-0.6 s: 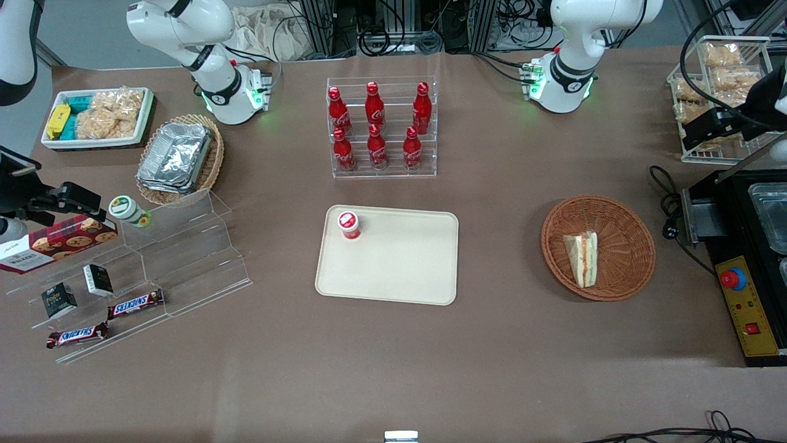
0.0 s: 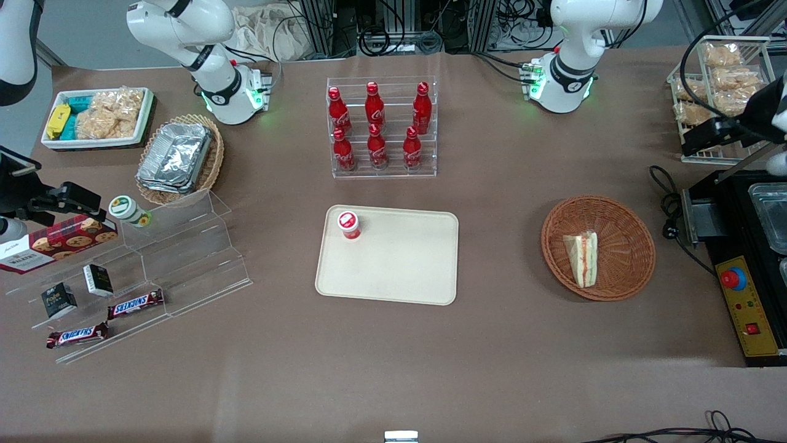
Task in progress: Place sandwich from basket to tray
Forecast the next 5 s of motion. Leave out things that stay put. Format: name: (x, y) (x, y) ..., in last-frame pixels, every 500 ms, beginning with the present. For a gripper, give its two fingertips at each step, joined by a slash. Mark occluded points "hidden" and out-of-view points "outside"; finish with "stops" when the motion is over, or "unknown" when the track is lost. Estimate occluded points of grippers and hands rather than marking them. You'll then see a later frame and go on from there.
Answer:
wrapped triangular sandwich: (582, 258) (582, 258) (582, 258) (582, 258) (586, 254) (599, 241) (592, 197) hidden hidden hidden hidden
gripper: (687, 159)/(739, 150) (636, 233)/(679, 224) (587, 252)/(621, 243) (569, 254)/(601, 246) (575, 253)/(589, 250) (601, 233)/(608, 232) (606, 182)/(615, 181) (509, 138)/(517, 136) (436, 203)/(443, 201) (423, 243)/(429, 241) (424, 255)/(429, 253)

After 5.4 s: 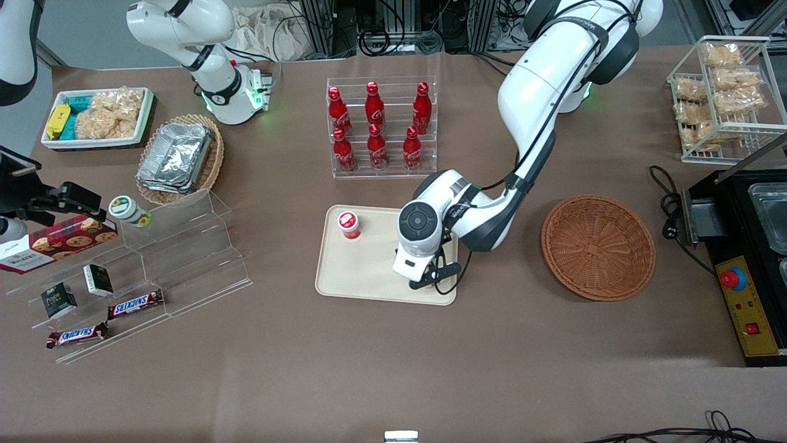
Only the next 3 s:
gripper: (420, 258)/(435, 252) (416, 265)/(448, 248) (448, 234)/(484, 211) (492, 209)/(529, 182) (550, 207)/(591, 184) (603, 191)/(649, 176) (648, 170)/(696, 161)

